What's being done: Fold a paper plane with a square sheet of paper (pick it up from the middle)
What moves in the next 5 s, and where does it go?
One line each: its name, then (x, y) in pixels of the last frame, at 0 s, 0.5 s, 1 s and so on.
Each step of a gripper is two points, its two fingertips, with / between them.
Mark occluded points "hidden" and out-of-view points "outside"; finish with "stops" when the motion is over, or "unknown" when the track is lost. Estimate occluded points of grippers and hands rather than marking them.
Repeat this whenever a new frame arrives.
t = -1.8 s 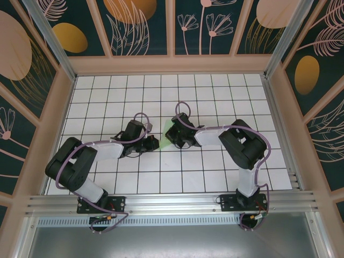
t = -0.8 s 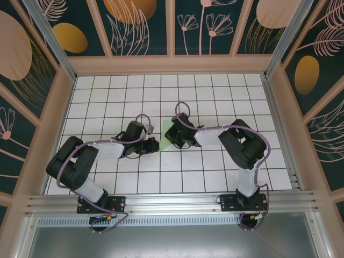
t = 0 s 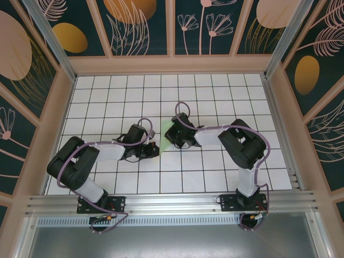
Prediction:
robot's left gripper: (159, 153)/(160, 153) (157, 142)/(160, 142) (162, 136)/(162, 136) (162, 133)/(162, 133) stops
robot's right gripper: (167, 137)/(167, 138) (167, 137)/(168, 137) (167, 137)/(167, 137) (168, 137)/(168, 137) (167, 136)/(167, 136) (162, 143)/(162, 143) (163, 145)/(163, 145) (162, 146)/(162, 146) (161, 151)/(161, 151) (162, 144)/(162, 144) (163, 145)/(163, 145)

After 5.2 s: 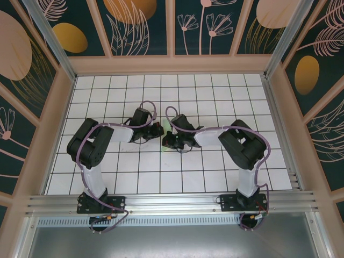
light green paper: (169, 133) (170, 133) (170, 132) (170, 132) (171, 131) (171, 131) (170, 131) (169, 131) (167, 123) (165, 118) (164, 118)
robot's left gripper: (163, 132)/(164, 132) (163, 132)/(164, 132) (163, 132)/(164, 132) (163, 132)/(164, 132) (163, 132)/(164, 132) (154, 123)/(161, 121) (150, 129)/(159, 126) (147, 133)/(157, 127) (153, 130)/(162, 124) (159, 127)/(162, 121) (161, 122)/(161, 120)
robot's right gripper: (163, 144)/(164, 144) (165, 140)/(165, 140) (168, 137)/(168, 137) (170, 131)/(170, 131) (171, 127)/(172, 127) (172, 121)/(176, 123) (169, 124)/(172, 125) (168, 124)/(168, 124) (167, 115)/(167, 115) (166, 110)/(166, 110) (166, 111)/(166, 111)

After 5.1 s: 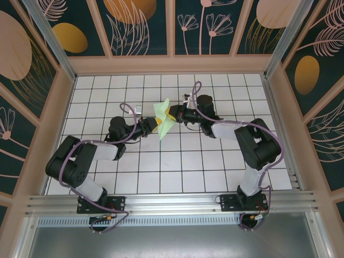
light green paper: (164, 118) (151, 111) (142, 114) (145, 120) (147, 124) (149, 124) (156, 125) (163, 130) stops
robot's left gripper: (161, 122)/(161, 121) (150, 114)/(151, 114) (138, 122)/(139, 122) (149, 126)/(158, 127) (128, 117)/(143, 111) (115, 127)/(129, 117) (120, 126)/(134, 116) (130, 126)/(141, 119) (135, 129)/(145, 122) (140, 131)/(149, 125) (141, 134)/(150, 126)
robot's right gripper: (166, 111)/(166, 112) (179, 107)/(188, 112) (195, 119)/(205, 125) (197, 121)/(207, 128) (161, 127)/(164, 128) (143, 133)/(145, 134) (156, 135)/(157, 135) (171, 142)/(173, 142) (168, 133)/(171, 133) (170, 133)/(172, 134) (166, 133)/(168, 133)

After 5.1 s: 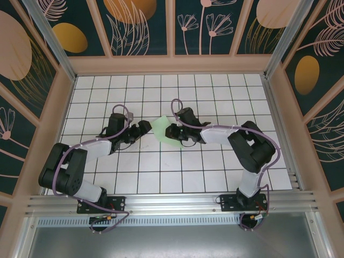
light green paper: (164, 131) (169, 133) (169, 133) (170, 133) (170, 133) (171, 133) (171, 132) (171, 129) (171, 129) (171, 130) (168, 130)
robot's left gripper: (142, 134)/(151, 127) (150, 138)/(158, 131) (157, 141)/(163, 134) (160, 140)/(166, 134) (163, 139)/(169, 133) (166, 138)/(167, 138) (167, 136)/(167, 136) (167, 134)/(167, 134) (167, 134)/(167, 134) (166, 134)/(168, 132) (153, 122)/(159, 116)
robot's right gripper: (167, 133)/(169, 134) (173, 136)/(175, 137) (175, 135)/(177, 137) (176, 135)/(177, 136) (176, 135)/(177, 136) (175, 134)/(178, 136) (172, 130)/(180, 128) (172, 144)/(178, 137) (172, 140)/(177, 134) (173, 136)/(173, 136) (172, 136)/(172, 136)

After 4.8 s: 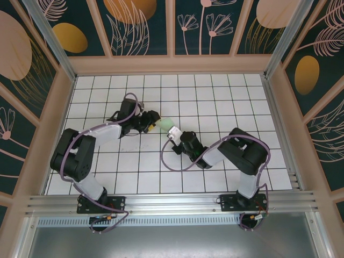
robot's left gripper: (155, 125)/(161, 119) (148, 125)/(155, 119) (148, 127)/(154, 121) (151, 129)/(155, 124) (156, 131)/(159, 129) (159, 132)/(162, 130) (162, 131)/(164, 130) stops
robot's right gripper: (173, 136)/(173, 136) (169, 134)/(169, 134) (166, 136)/(166, 136) (164, 134)/(164, 134) (166, 133)/(166, 133) (168, 135)/(168, 135) (168, 136)/(168, 136) (167, 135)/(167, 135) (167, 135)/(167, 135) (167, 135)/(169, 136) (170, 138)/(171, 138)

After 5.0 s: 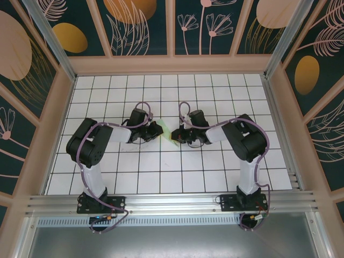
robot's left gripper: (162, 133)/(163, 132) (162, 133)/(163, 132) (162, 133)/(163, 132) (162, 133)/(163, 132) (162, 133)/(163, 132) (162, 130)/(165, 128) (165, 130)/(168, 129) (167, 133)/(169, 132) (169, 136)/(170, 135) stops

